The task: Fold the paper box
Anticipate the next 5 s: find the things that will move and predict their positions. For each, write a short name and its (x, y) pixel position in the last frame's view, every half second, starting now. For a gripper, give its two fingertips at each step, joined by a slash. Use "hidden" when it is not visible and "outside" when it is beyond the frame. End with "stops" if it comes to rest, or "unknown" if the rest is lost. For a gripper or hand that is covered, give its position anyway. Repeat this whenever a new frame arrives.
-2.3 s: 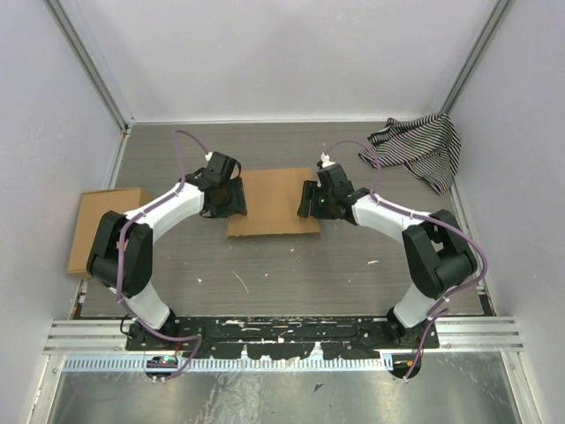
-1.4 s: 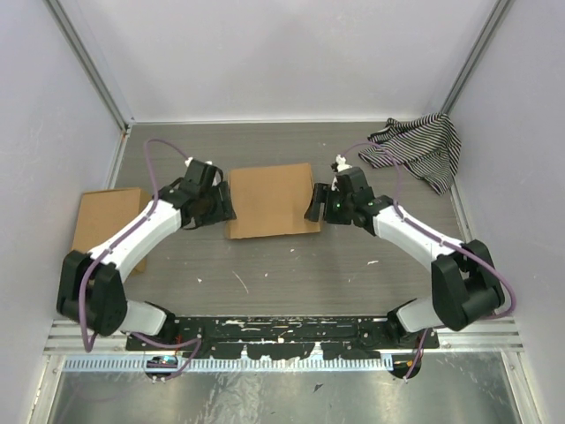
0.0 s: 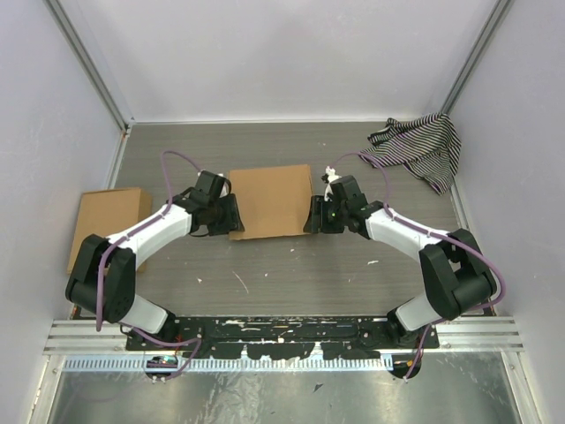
robot's left gripper: (230, 232)/(243, 228) (230, 236)/(242, 233) (230, 237)/(242, 234) (227, 238)/(240, 236) (229, 241)/(240, 239) (228, 242)/(239, 240) (226, 244)/(237, 243) (226, 241)/(235, 240) (226, 240)/(234, 240) (226, 243)/(235, 243) (219, 239)/(235, 239)

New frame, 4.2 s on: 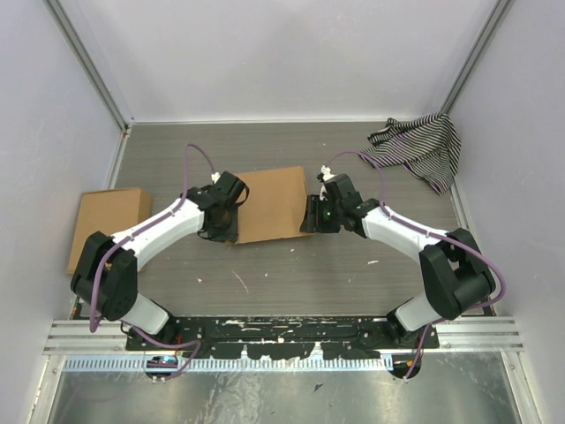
robot's left gripper: (225, 240)/(233, 240) (223, 242)/(238, 242) (221, 236)/(235, 236) (221, 236)/(237, 236) (217, 236)/(239, 235) (223, 235)/(242, 234) (225, 232)/(239, 231) (220, 232)/(242, 230) (225, 232)/(246, 230) (226, 236)/(243, 234) (225, 242)/(242, 240)
robot's right gripper: (301, 229)/(314, 229) (301, 229)/(314, 229) (301, 229)/(314, 229) (301, 229)/(314, 229) (299, 230)/(316, 230) (299, 229)/(315, 229) (297, 230)/(312, 229) (305, 222)/(324, 221) (299, 225)/(316, 223) (300, 227)/(313, 225) (299, 231)/(312, 231)

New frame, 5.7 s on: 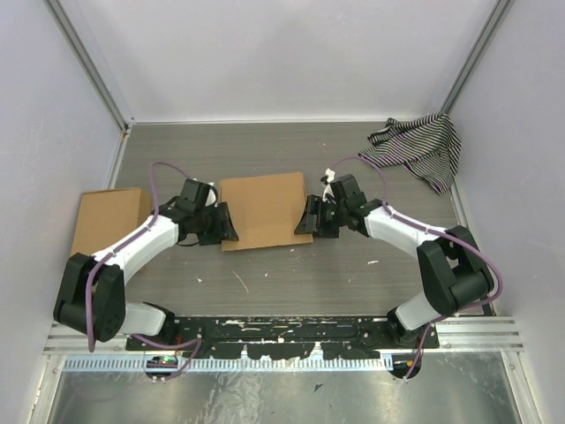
brown cardboard box: (264, 212) (265, 212) (265, 213) (265, 213) (265, 213) (265, 213) (267, 208) (270, 201) stops
robot's left gripper: (222, 242)/(237, 238) (223, 241)/(237, 237) (221, 241)/(234, 238) (210, 229)/(225, 225) (227, 215)/(241, 212) (231, 214)/(245, 211) (232, 214)/(245, 211) (241, 210)/(251, 207) (243, 209)/(254, 208) (269, 183)/(280, 181) (278, 188)/(289, 187)
robot's right gripper: (295, 232)/(311, 235) (297, 234)/(312, 238) (298, 231)/(312, 234) (301, 229)/(316, 230) (266, 250)/(267, 250) (257, 242)/(258, 242) (261, 232)/(261, 232) (254, 232)/(254, 232) (260, 231)/(260, 231) (313, 212)/(313, 212) (312, 224)/(313, 224)

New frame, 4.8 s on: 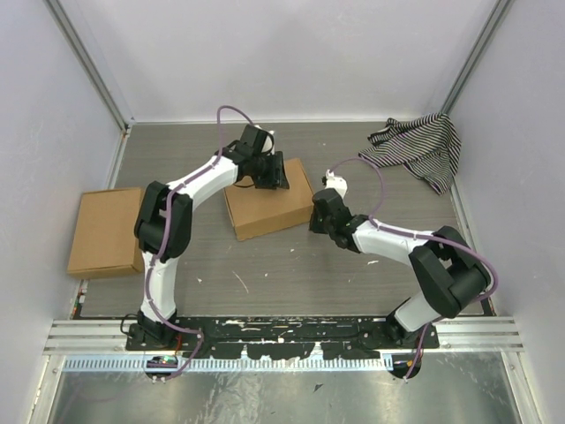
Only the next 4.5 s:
robot's left gripper: (276, 188)/(288, 187) (283, 194)/(293, 193) (291, 203)/(299, 202) (283, 205)/(295, 205) (230, 213)/(248, 211) (225, 223)/(242, 217) (232, 217)/(248, 211) (229, 211)/(246, 206) (206, 210)/(232, 203) (189, 226)/(217, 219)
robot's right gripper: (313, 220)/(313, 220) (307, 223)/(307, 223) (301, 223)/(301, 223) (299, 218)/(299, 218) (315, 194)/(336, 197) (307, 196)/(320, 197) (311, 207)/(319, 209) (317, 204)/(329, 205) (324, 206)/(348, 208) (331, 207)/(356, 210)

